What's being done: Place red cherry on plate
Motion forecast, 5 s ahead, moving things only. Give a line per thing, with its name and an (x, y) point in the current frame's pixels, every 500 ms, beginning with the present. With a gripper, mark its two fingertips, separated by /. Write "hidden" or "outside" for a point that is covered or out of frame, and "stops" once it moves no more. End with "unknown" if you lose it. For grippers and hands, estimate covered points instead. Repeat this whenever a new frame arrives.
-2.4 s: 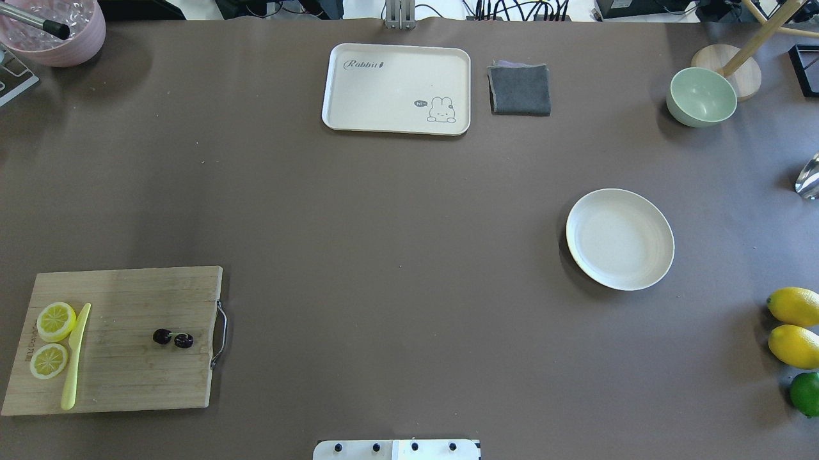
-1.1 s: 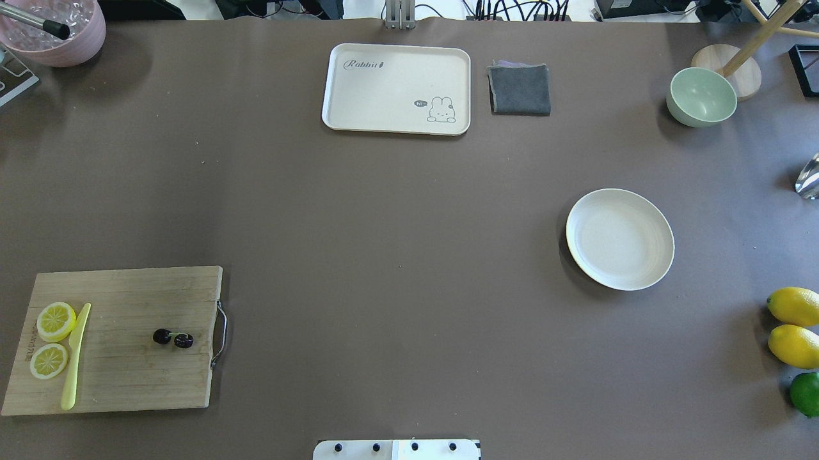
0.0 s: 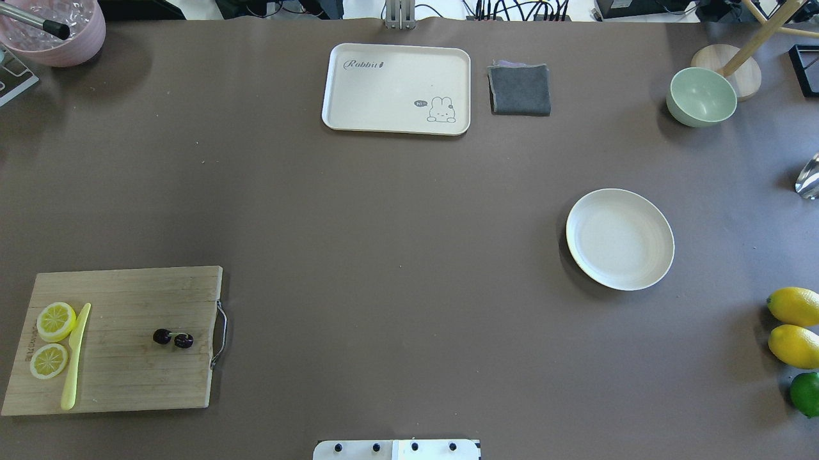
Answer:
round cream plate: (619, 239) (619, 239) (619, 239) (619, 239) (619, 239) (619, 239) (618, 240) (589, 225) (540, 208) (480, 225) (420, 241)
robot's left gripper: outside outside outside outside outside outside outside outside outside/(19, 157) (82, 242)/(135, 227) (133, 313)/(183, 296)
robot's right gripper: outside outside outside (794, 186)/outside (671, 205)/(706, 210) (648, 225)/(676, 226) (660, 235)/(670, 235) (653, 233)/(655, 233) (580, 209)/(581, 209) (489, 235)/(491, 235) (457, 256)/(459, 256)

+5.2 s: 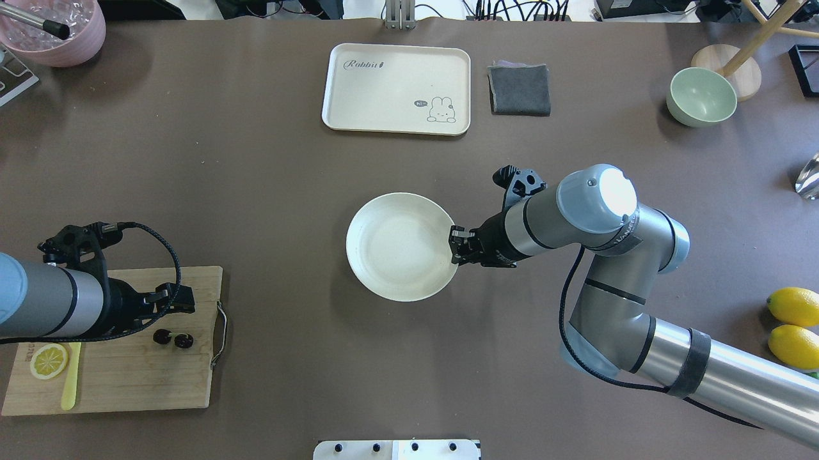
round cream plate: (402, 247) (397, 256) (398, 266) stops
pair of dark red cherries: (173, 339) (173, 339) (173, 339) (173, 339) (173, 339) (173, 343) (174, 346) (185, 343) (203, 335) (253, 316) (363, 278)
robot's left gripper: (139, 321)/(188, 305) (129, 328)/(176, 312) (125, 331)/(171, 313) (133, 332)/(177, 313) (138, 336)/(178, 315) (153, 339)/(176, 327) (160, 344)/(178, 335) (161, 342)/(174, 335) (171, 335)/(179, 331) (249, 306)/(256, 302) (362, 268)/(370, 263)
robot's right gripper: (455, 259)/(456, 260) (449, 269)/(451, 270) (438, 259)/(467, 270) (435, 249)/(476, 266) (435, 248)/(476, 264) (436, 248)/(478, 264) (450, 230)/(493, 249) (461, 220)/(506, 240) (465, 216)/(510, 237) (513, 208)/(558, 230) (598, 210)/(643, 228)

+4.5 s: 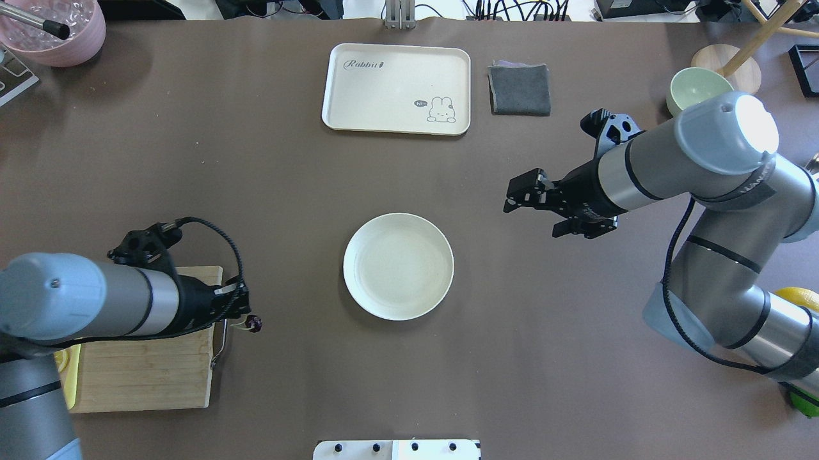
pair of dark red cherries: (242, 319) (360, 279) (398, 268) (403, 266) (407, 264) stops
robot's left gripper: (239, 310)/(246, 305) (357, 270)/(364, 265) (391, 259)/(397, 255) (379, 259)/(409, 244) (316, 217)/(366, 206) (160, 112)/(216, 122) outside/(3, 82) outside outside outside outside
robot's right gripper: (507, 209)/(552, 231) (589, 208)/(633, 227) (672, 226)/(719, 241) (703, 231)/(750, 244) (733, 216)/(780, 229) (784, 203)/outside outside outside outside outside outside

